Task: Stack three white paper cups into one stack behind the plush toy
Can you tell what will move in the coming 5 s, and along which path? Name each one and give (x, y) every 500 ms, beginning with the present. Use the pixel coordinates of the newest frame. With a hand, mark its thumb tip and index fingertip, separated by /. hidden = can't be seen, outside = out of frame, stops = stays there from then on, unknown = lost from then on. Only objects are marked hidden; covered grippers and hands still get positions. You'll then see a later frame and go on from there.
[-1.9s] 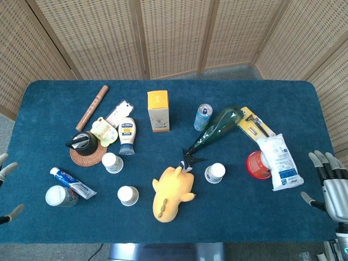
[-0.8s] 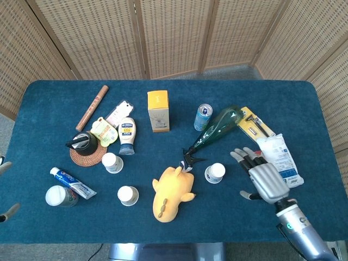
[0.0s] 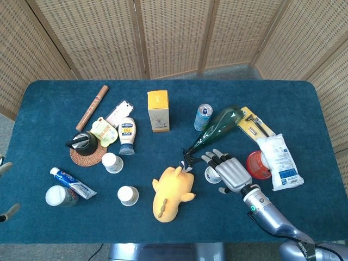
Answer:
white paper cup: (215, 173) (215, 173) (215, 173) (217, 175) (208, 167) (188, 157) (157, 167) (144, 160) (144, 156) (158, 155) (165, 157)
right robot hand: (219, 189)/(202, 157) (222, 187)/(206, 156) (221, 185)/(210, 161) (223, 180)/(215, 164) (214, 173)/(205, 157) (195, 163)/(185, 145) (164, 172)/(152, 156) (151, 165)/(139, 148) (151, 161)/(140, 144) (163, 159)/(153, 144) (170, 162)/(160, 145)

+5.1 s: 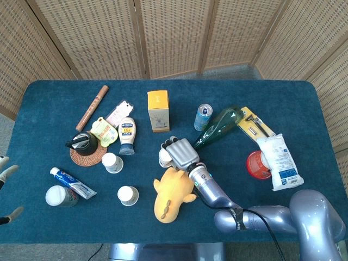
left robot hand: (23, 208)/(18, 166) (21, 207)/(15, 166) (21, 207)/(15, 166) (20, 207)/(14, 166) (20, 207)/(14, 166) (23, 208)/(18, 167) (28, 210)/(24, 169) (26, 210)/(24, 170) (31, 211)/(33, 172) (45, 204)/(50, 165) (72, 193)/(83, 154)
right robot hand: (171, 163)/(162, 146) (170, 162)/(159, 144) (171, 165)/(159, 145) (171, 165)/(157, 144) (170, 156)/(155, 130) (198, 140)/(187, 113) (235, 139)/(229, 111) (277, 154)/(277, 123) (298, 173)/(301, 140) (305, 177)/(311, 145) (307, 178)/(313, 145)

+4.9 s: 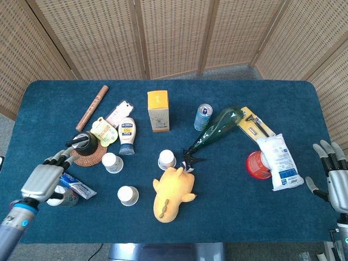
white paper cup: (112, 163) (112, 163) (112, 163) (112, 163) (112, 165) (114, 164) (128, 155) (151, 153) (164, 154) (167, 156) (168, 156)
left robot hand: (66, 196)/(78, 156) (94, 180)/(102, 147) (105, 177)/(114, 146) (109, 176)/(117, 150) (110, 172)/(116, 153) (111, 170)/(116, 153) (123, 162)/(128, 144) (146, 160)/(152, 141) (159, 162)/(166, 142) (164, 164)/(171, 144) (165, 164)/(173, 143)

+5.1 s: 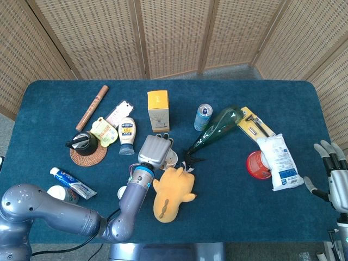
white paper cup: (128, 196) (128, 196) (128, 196) (128, 196) (128, 196) (128, 196) (128, 196) (127, 197) (125, 197) (127, 185) (135, 164)
left robot hand: (165, 164)/(172, 142) (165, 165)/(175, 137) (154, 165)/(164, 135) (133, 167)/(144, 138) (116, 185)/(133, 157) (109, 205)/(130, 179) (114, 208)/(135, 183) (118, 209)/(136, 187) (121, 205)/(135, 189) (124, 194)/(136, 177) (132, 173)/(139, 154)
right robot hand: (305, 178)/(315, 145) (306, 177)/(316, 145) (304, 178)/(313, 145) (301, 179)/(309, 146) (299, 179)/(306, 147) (299, 178)/(306, 147) (300, 178)/(307, 146) (300, 178)/(307, 146) (300, 178)/(308, 146) (299, 179)/(307, 147) (298, 179)/(305, 147)

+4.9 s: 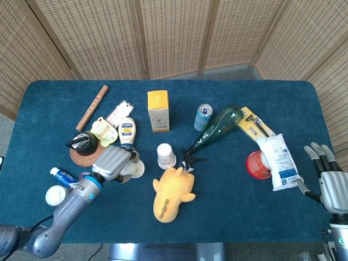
white paper cup: (133, 169) (144, 146) (152, 144) (159, 145) (161, 147) (163, 150) (163, 151) (166, 151) (167, 156) stops
left robot hand: (129, 177)/(137, 159) (141, 155)/(146, 136) (151, 153)/(155, 134) (157, 154)/(161, 136) (160, 155)/(163, 137) (161, 158)/(165, 140) (163, 160)/(168, 136) (165, 159)/(176, 124) (165, 156)/(172, 122) (163, 160)/(171, 126) (163, 159)/(172, 127)

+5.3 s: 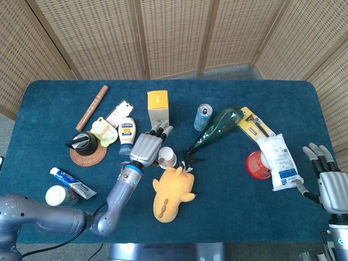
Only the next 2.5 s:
left robot hand: (164, 159)/(172, 127) (165, 159)/(174, 126) (145, 162)/(157, 123) (77, 167)/(86, 128) (22, 185)/(24, 145) (13, 198)/(4, 159)

